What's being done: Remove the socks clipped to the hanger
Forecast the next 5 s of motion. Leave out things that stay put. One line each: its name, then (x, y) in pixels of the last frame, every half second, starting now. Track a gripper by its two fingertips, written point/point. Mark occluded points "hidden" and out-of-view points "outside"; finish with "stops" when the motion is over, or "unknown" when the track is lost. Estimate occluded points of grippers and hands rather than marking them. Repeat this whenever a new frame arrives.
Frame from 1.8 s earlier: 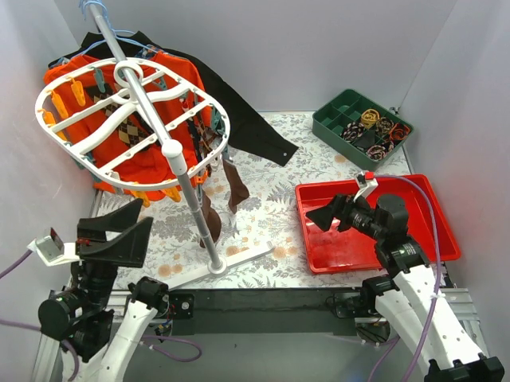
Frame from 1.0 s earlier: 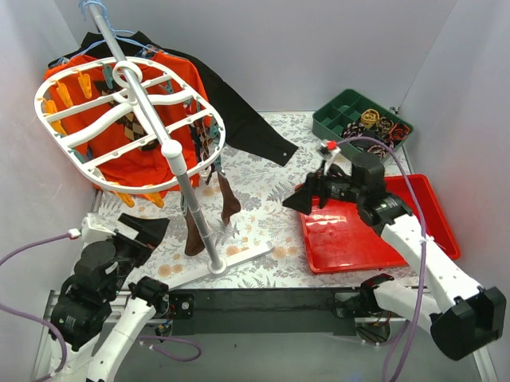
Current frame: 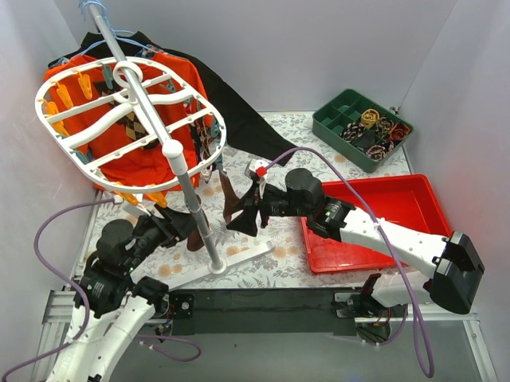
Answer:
brown sock with striped cuff: (197, 223) (207, 212) (216, 215) (222, 220) (224, 216) (223, 219) (222, 220) (219, 219) (216, 218) stops
brown sock with striped cuff: (229, 196) (235, 187) (235, 179) (238, 175) (238, 176) (240, 177) (246, 177) (246, 177) (241, 181) stops
white oval clip hanger: (131, 125) (132, 126) (132, 126) (134, 126) (138, 128) (139, 129) (142, 131) (139, 130) stops
robot's left gripper: (190, 220)/(200, 215) (201, 203)/(202, 203) (212, 202)/(213, 202) (218, 204)/(219, 204) (215, 205)/(220, 202) (211, 202)/(222, 197) (203, 202)/(217, 200) (213, 204)/(221, 203) (217, 207)/(218, 207) stops
robot's right gripper: (226, 225)/(232, 208) (227, 222)/(234, 206) (220, 221)/(228, 205) (214, 226)/(223, 207) (216, 212)/(216, 212) (213, 218)/(213, 218) (213, 226)/(213, 226) (207, 228)/(207, 228) (217, 226)/(221, 215) (220, 200)/(231, 180) (208, 185)/(222, 166)

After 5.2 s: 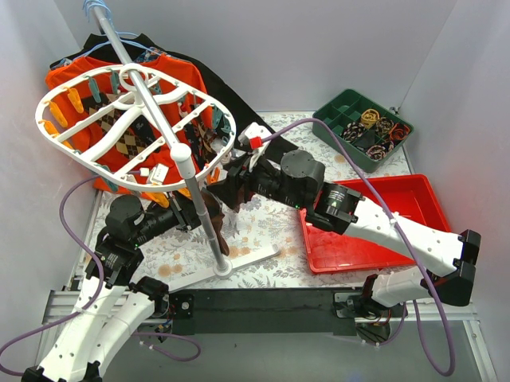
brown sock with striped cuff: (214, 216) (214, 216) (214, 216) (217, 221) (214, 225) (219, 223) (221, 223) (222, 223) (235, 217) (290, 203) (327, 205)
brown sock with striped cuff: (239, 183) (242, 181) (240, 181) (241, 180) (240, 187) (233, 198) (234, 194) (238, 192) (240, 190) (245, 189) (245, 189)
robot's left gripper: (218, 209)/(218, 209) (218, 209)/(219, 209) (218, 209)/(218, 209) (213, 220)/(214, 220) (214, 216)/(215, 216) (220, 210)/(221, 209) (223, 211)/(224, 211) (225, 211)/(226, 211) (223, 210)/(227, 207) (217, 209)/(222, 206) (217, 210)/(222, 207)
robot's right gripper: (206, 186)/(222, 167) (205, 178)/(216, 167) (209, 171)/(209, 171) (210, 171)/(210, 171) (210, 192)/(224, 177) (223, 213)/(238, 196) (218, 223)/(228, 208) (219, 226)/(228, 212) (231, 214)/(231, 214) (304, 183)/(304, 183) (328, 202)/(336, 202)

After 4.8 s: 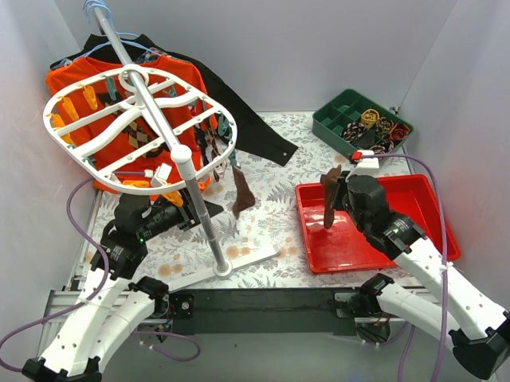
brown sock with striped cuff: (330, 195) (323, 216) (320, 227) stops
brown sock with striped cuff: (242, 191) (249, 187) (242, 187) (235, 186) (232, 194) (224, 198) (219, 194) stops
robot's left gripper: (217, 210)/(222, 207) (216, 210)/(222, 207) (216, 211)/(221, 208) (214, 212)/(219, 209) (213, 212)/(220, 209) (216, 212)/(224, 208) (217, 213)/(225, 210) (219, 211)/(221, 211) (217, 214)/(220, 213) (205, 216)/(220, 212) (205, 208)/(219, 208)
robot's right gripper: (333, 188)/(333, 188) (317, 205)/(335, 203) (247, 204)/(262, 190) (230, 194)/(241, 183) (231, 191)/(231, 191) (215, 200)/(215, 200) (207, 197)/(207, 197) (203, 204)/(203, 204) (209, 208)/(210, 207) (213, 208)/(213, 207) (201, 202)/(201, 201)

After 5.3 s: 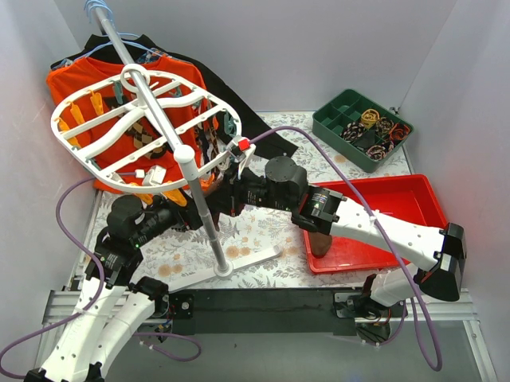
brown sock with striped cuff: (216, 193) (220, 206) (219, 206) (219, 202) (220, 201) (221, 201) (223, 201) (221, 201) (212, 209) (211, 214) (219, 210)
robot's left gripper: (205, 208)/(219, 208) (215, 212)/(216, 212) (214, 215)/(215, 215) (213, 212)/(215, 211) (215, 210)/(217, 210) (218, 210)/(219, 210) (218, 211)/(219, 211) (216, 211)/(217, 211) (208, 214)/(209, 213) (204, 215)/(205, 215) (212, 206)/(213, 206)
robot's right gripper: (200, 202)/(200, 201) (195, 205)/(196, 204) (208, 211)/(216, 204) (230, 198)/(244, 186) (221, 176)/(236, 160) (215, 166)/(227, 153) (219, 156)/(224, 150) (220, 159)/(226, 153) (222, 158)/(227, 153) (222, 159)/(227, 154) (224, 179)/(239, 166)

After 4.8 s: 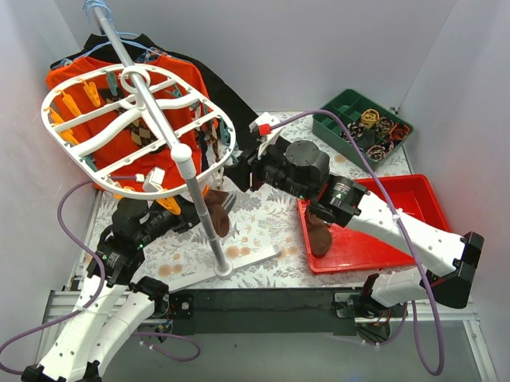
brown sock with striped cuff: (219, 209) (220, 211) (221, 208) (230, 208) (276, 201) (316, 196) (347, 215) (347, 232) stops
white oval clip hanger: (139, 131) (146, 134) (147, 135) (148, 135) (149, 135) stops
robot's left gripper: (210, 209)/(211, 208) (215, 207)/(216, 206) (224, 208)/(225, 208) (225, 207)/(228, 207) (218, 208)/(225, 208) (206, 211)/(214, 207) (199, 213)/(208, 206) (199, 213)/(208, 207) (198, 214)/(207, 208) stops
robot's right gripper: (223, 169)/(232, 160) (232, 202)/(248, 184) (224, 232)/(232, 213) (230, 212)/(230, 212) (278, 193)/(278, 193) (330, 185)/(330, 185) (340, 194)/(360, 196) (299, 191)/(327, 186) (233, 176)/(249, 164) (220, 165)/(230, 156) (217, 153)/(219, 152)

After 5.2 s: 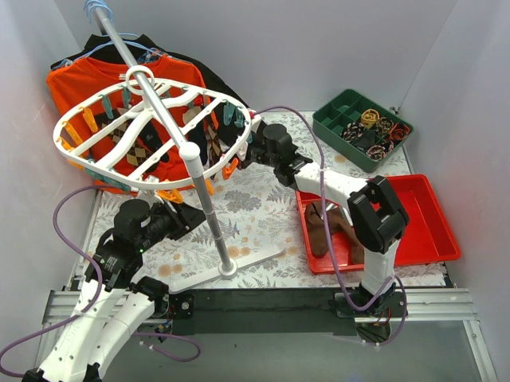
brown argyle sock: (212, 140) (231, 157) (242, 188) (232, 203) (229, 211) stops
white oval clip hanger: (152, 134) (156, 132) (144, 138) (142, 133) (133, 133) stops
robot's left gripper: (200, 218)/(208, 213) (210, 215)/(219, 210) (221, 217)/(229, 214) (223, 213)/(230, 209) (223, 212)/(230, 206) (226, 208)/(228, 206) (228, 209)/(228, 208) (228, 210)/(229, 210) (226, 211)/(227, 210) (228, 213)/(229, 212) (232, 211)/(232, 210)
robot's right gripper: (221, 155)/(221, 155) (235, 161)/(235, 161) (243, 197)/(243, 197) (236, 217)/(236, 217) (230, 226)/(230, 226) (228, 231)/(228, 231) (236, 222)/(244, 212) (223, 197)/(229, 178) (217, 196)/(221, 180) (213, 180)/(213, 158) (211, 178)/(206, 158)

